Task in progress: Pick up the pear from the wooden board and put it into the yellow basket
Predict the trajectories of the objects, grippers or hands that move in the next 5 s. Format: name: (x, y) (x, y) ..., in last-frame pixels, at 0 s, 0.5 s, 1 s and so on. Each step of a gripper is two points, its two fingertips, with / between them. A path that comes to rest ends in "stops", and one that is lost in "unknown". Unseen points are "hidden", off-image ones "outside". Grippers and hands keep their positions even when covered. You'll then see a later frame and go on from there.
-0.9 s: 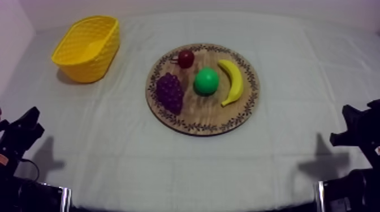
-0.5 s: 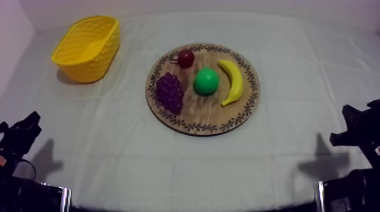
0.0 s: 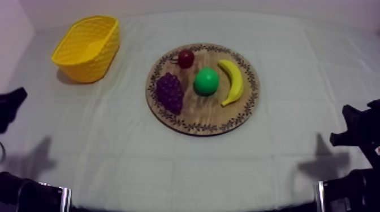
green round toy pear: (207, 81) (207, 81) (207, 81) (207, 81) (207, 81) (207, 81) (207, 81) (207, 79) (159, 44) (94, 7) (91, 40)
robot's left gripper: (26, 98)/(27, 98) (21, 12)/(22, 11) outside (188, 34)/(191, 33) (182, 62)/(208, 62) (175, 68)/(216, 67) (184, 77)/(221, 79) (194, 79)/(219, 81) (161, 35)/(189, 33) (77, 14)/(101, 7) (84, 48)/(105, 46)

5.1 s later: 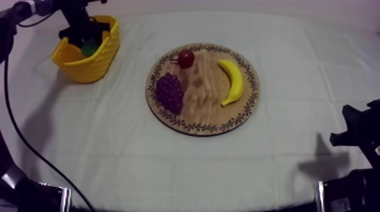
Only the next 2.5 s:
robot's left gripper: (85, 52)/(105, 50) (86, 52)/(109, 50) (77, 29)/(82, 28) (45, 34)/(45, 34) (25, 102)/(25, 102) (36, 115)/(36, 115)

